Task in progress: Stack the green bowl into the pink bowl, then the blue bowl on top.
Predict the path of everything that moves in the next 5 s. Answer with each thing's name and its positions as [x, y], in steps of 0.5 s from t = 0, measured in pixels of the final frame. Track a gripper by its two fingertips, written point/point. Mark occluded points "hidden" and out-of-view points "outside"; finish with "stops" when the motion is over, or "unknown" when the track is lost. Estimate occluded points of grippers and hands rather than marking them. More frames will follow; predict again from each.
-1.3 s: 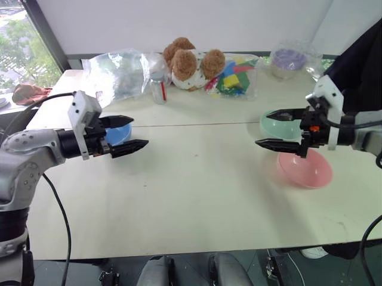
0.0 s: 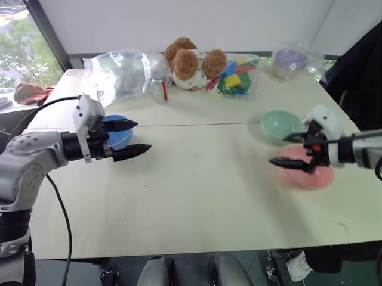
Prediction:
pink bowl: [305, 167] [277, 155] [242, 140] [199, 155] stops
green bowl: [282, 127] [282, 127] [282, 127] [282, 127] [282, 127] [282, 127] [282, 127] [261, 134] [225, 145] [199, 154] [199, 154]
left gripper: [138, 123]/[152, 145] [140, 122]/[153, 144] [139, 118]/[152, 140] [138, 119]/[151, 141] [137, 119]/[151, 141] [139, 116]/[153, 139] [140, 115]/[154, 138] [139, 115]/[153, 138] [138, 116]/[153, 138] [137, 116]/[153, 139] [108, 115]/[126, 138]
right gripper: [282, 139]/[268, 160] [267, 153]/[256, 168] [244, 154]/[236, 163] [204, 169]/[202, 177] [199, 145]/[207, 169] [247, 127]/[247, 152] [276, 129]/[271, 142] [255, 141]/[256, 151] [226, 153]/[231, 166] [198, 160]/[213, 183] [199, 118]/[205, 151]

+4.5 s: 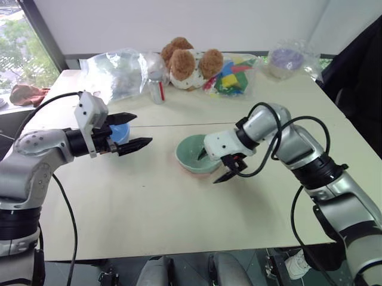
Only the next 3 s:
blue bowl: [110, 133] [110, 133] [110, 133] [144, 117] [180, 120] [204, 143] [200, 150]
left gripper: [137, 116]/[153, 139] [108, 115]/[126, 138] [97, 135]/[114, 155] [137, 126]/[146, 137] [175, 131]/[178, 139] [200, 146]/[195, 161] [202, 132]/[192, 158]
right gripper: [198, 160]/[213, 183] [199, 118]/[205, 151] [200, 109]/[197, 141] [225, 116]/[219, 145] [251, 126]/[241, 153] [268, 135]/[255, 163] [270, 136]/[256, 164]

